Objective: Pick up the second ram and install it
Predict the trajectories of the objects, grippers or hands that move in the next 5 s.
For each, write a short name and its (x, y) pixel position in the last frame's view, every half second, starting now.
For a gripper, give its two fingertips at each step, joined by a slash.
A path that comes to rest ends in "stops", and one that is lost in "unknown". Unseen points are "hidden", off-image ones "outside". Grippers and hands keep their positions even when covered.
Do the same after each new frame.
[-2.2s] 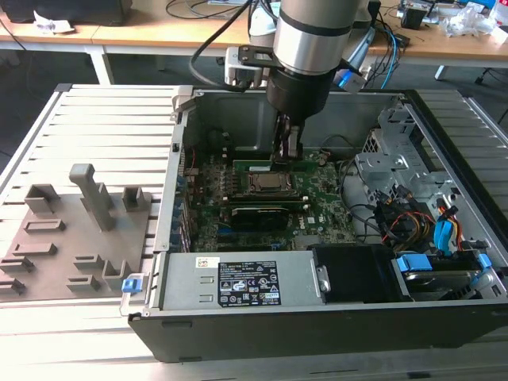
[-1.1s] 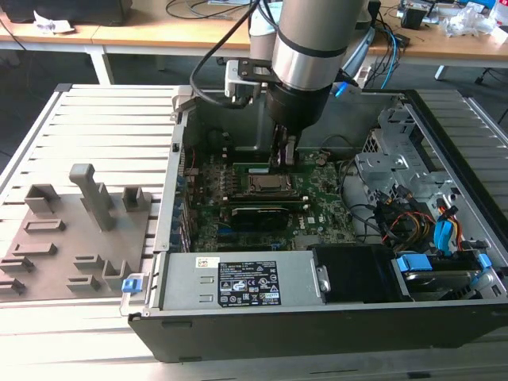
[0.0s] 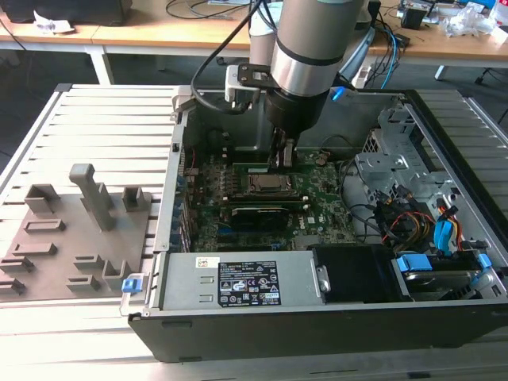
green RAM stick: (271, 169) (271, 172) (270, 175) (270, 179) (269, 183) (269, 187) (268, 190) (267, 192) stops
gripper: (272, 173)/(272, 175) (272, 176)/(272, 178) (271, 179)/(271, 181) (271, 183)/(271, 185) (270, 189)/(270, 190) (270, 191)/(270, 193) (269, 194)/(270, 195) (269, 196)/(269, 198) stops

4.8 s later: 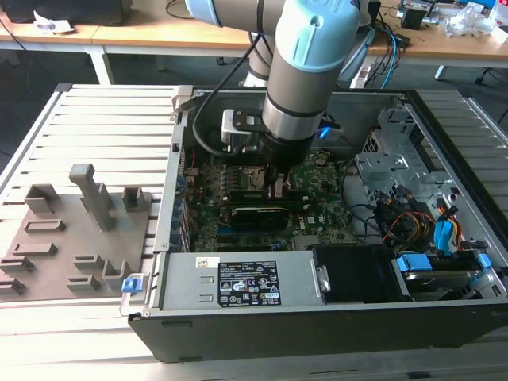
gripper: (267, 198)/(267, 200) (266, 199)/(266, 201) (266, 200)/(266, 202) (266, 199)/(266, 201) (266, 199)/(266, 201) (266, 200)/(266, 202) (266, 201)/(266, 203) (266, 201)/(266, 203) (266, 199)/(266, 204) (267, 190)/(267, 195) (268, 182)/(268, 182)

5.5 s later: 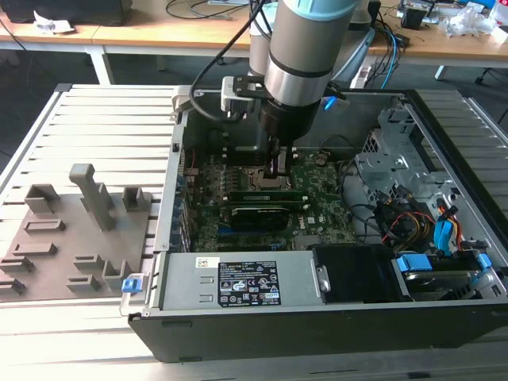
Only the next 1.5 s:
gripper: (268, 180)/(268, 180) (268, 180)/(268, 180) (273, 180)/(273, 180) (297, 185)/(297, 185)

